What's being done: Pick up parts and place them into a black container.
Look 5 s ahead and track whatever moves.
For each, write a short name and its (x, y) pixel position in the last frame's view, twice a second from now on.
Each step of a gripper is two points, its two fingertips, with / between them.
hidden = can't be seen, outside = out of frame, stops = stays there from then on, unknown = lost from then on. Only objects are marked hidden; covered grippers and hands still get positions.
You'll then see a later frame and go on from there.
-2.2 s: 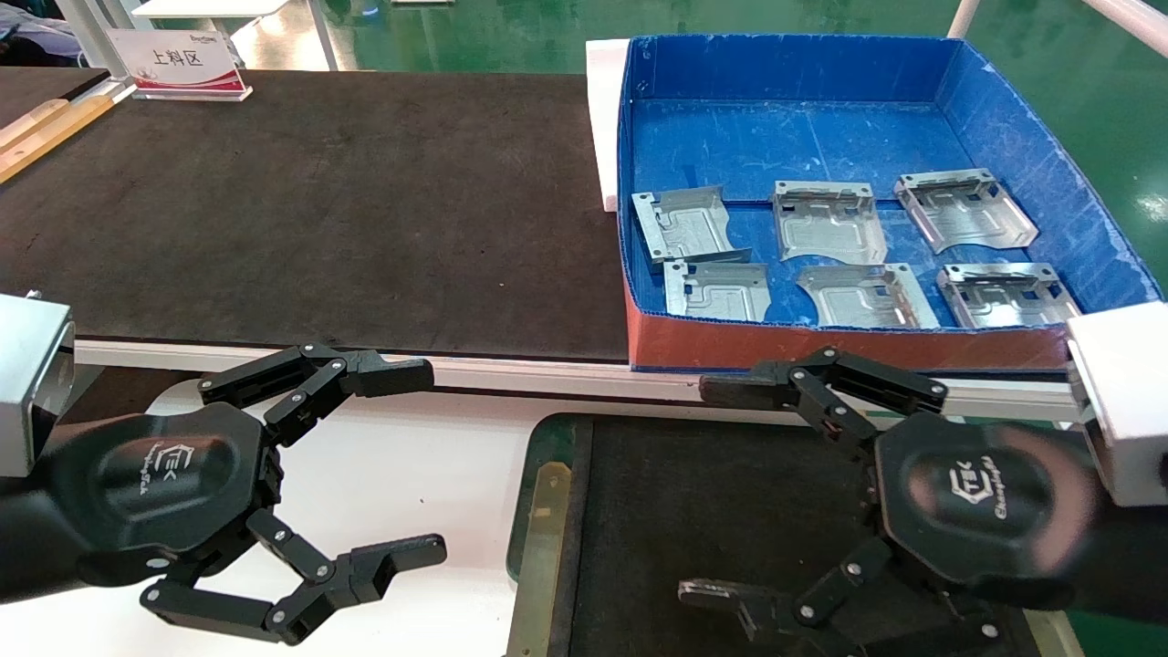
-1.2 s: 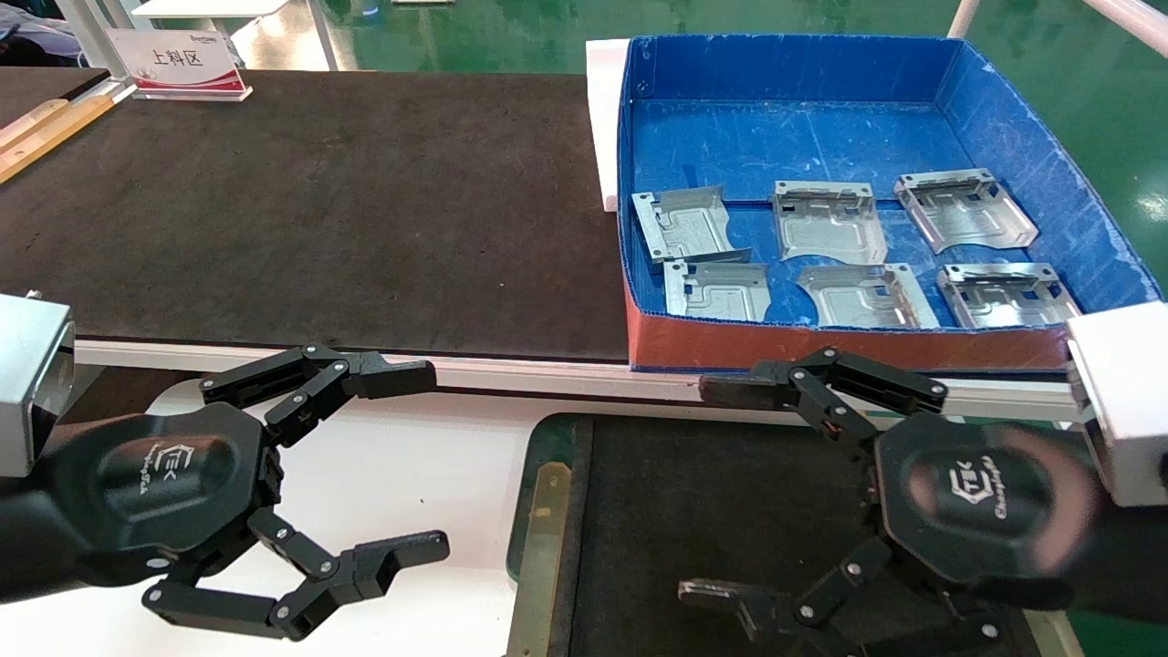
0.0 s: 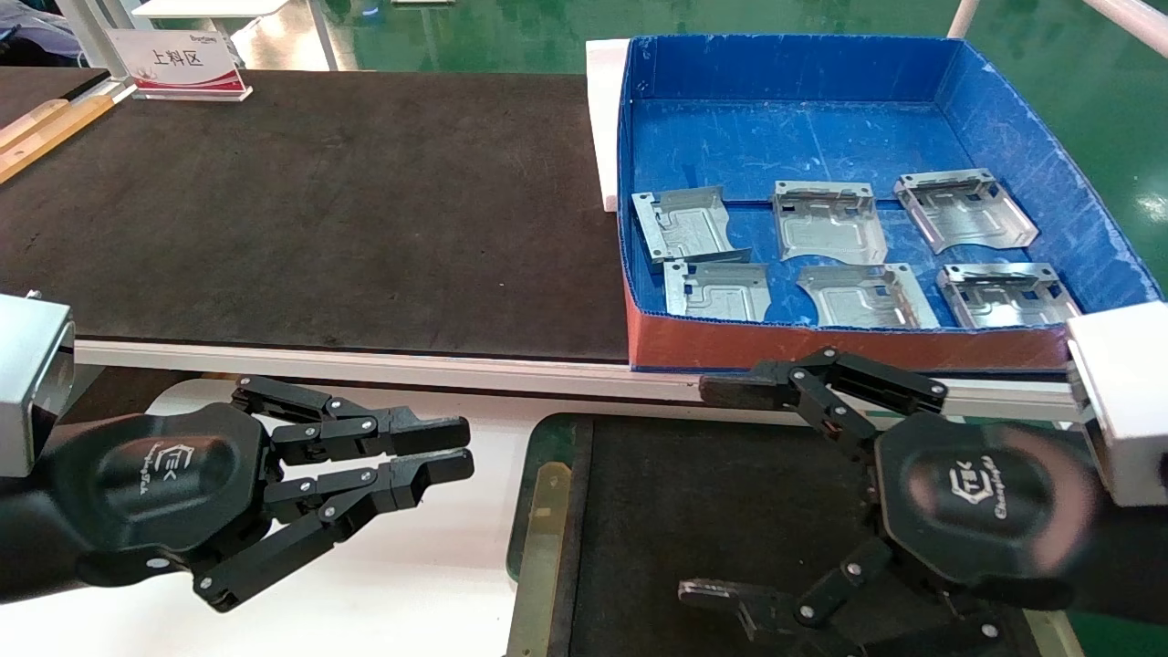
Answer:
robot's left gripper: (433, 460)/(430, 424) (433, 445)/(433, 437) (433, 445)/(433, 438) (433, 445)/(433, 438) (433, 446)/(432, 436) (432, 464)/(429, 420) (421, 498)/(414, 394) (410, 518)/(402, 381) stops
robot's right gripper: (714, 578)/(722, 421) (714, 578)/(722, 421) (714, 558)/(724, 407) (720, 389)/(750, 287) (741, 232)/(785, 173) (778, 157)/(830, 132) (781, 159)/(835, 153) (738, 172)/(794, 172) (734, 197)/(790, 198) (736, 204)/(790, 205) (746, 205)/(786, 204)

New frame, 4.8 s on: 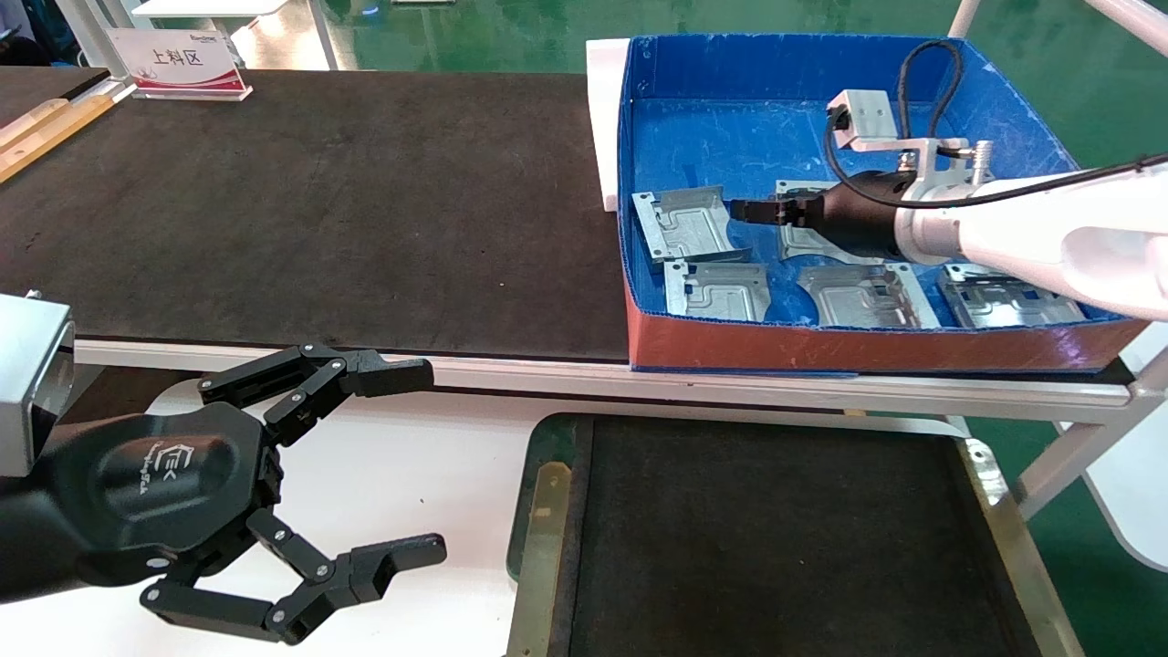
silver metal bracket: (829, 221) (826, 221) (821, 219) (821, 208) (794, 228) (745, 271) (696, 314) (680, 492) (672, 568) (663, 554) (655, 540)
robot's right gripper: (741, 205)/(788, 204) (752, 204)/(779, 204) (760, 211)/(767, 211) (768, 203)/(771, 203) (788, 160)/(791, 159) (758, 137)/(760, 135) (703, 307)/(705, 302) (679, 554)/(680, 548) (661, 655)/(661, 649) (660, 620)/(660, 615) (641, 592)/(642, 588)

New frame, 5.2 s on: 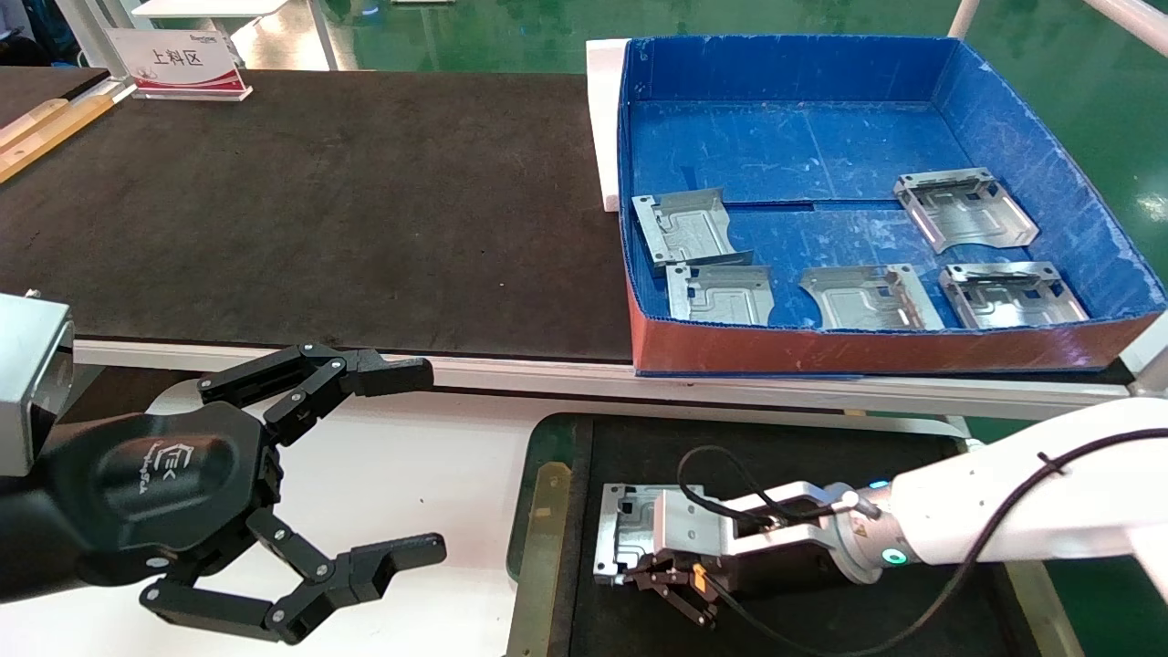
silver metal bracket: (652, 535) (652, 511) (644, 501) stops
robot's right gripper: (632, 585)/(632, 581) (629, 565)/(629, 561) (620, 556)/(620, 552) (617, 552)/(617, 549) (622, 552)/(622, 548) (621, 555)/(621, 551) (616, 548)/(616, 539) (595, 547)/(597, 509) (586, 553)/(595, 464) (590, 560)/(601, 449) (609, 563)/(622, 443)

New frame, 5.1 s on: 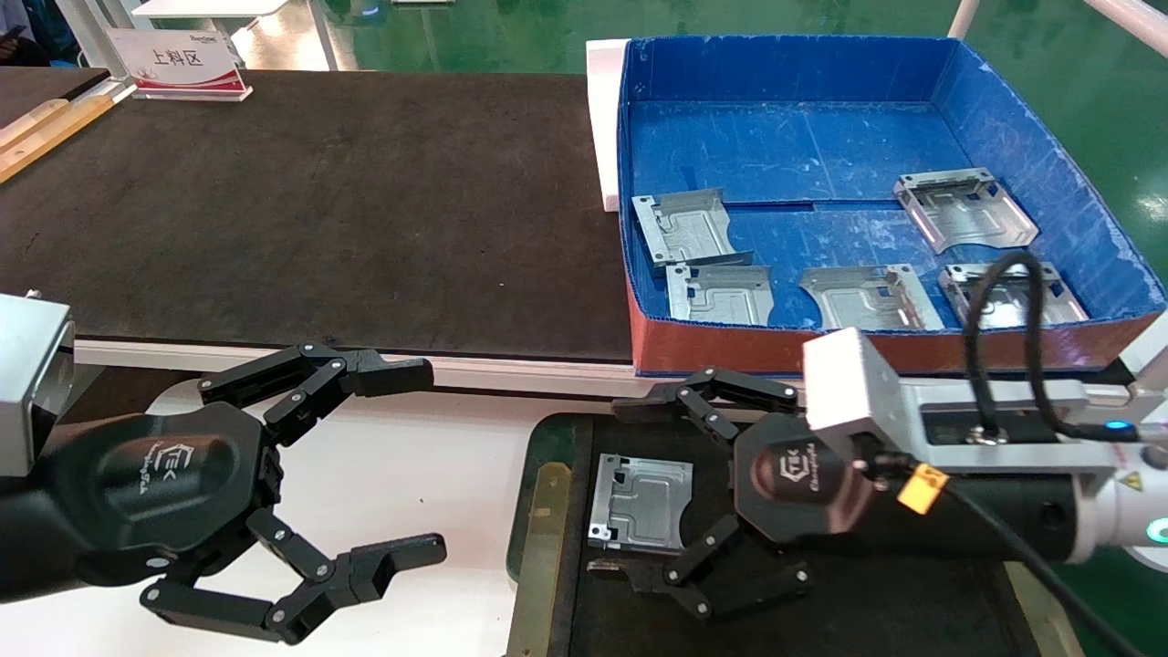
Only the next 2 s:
robot's right gripper: (614, 563)/(627, 441) (643, 566)/(656, 434) (682, 572)/(693, 426) (717, 579)/(724, 421) (717, 580)/(724, 421)

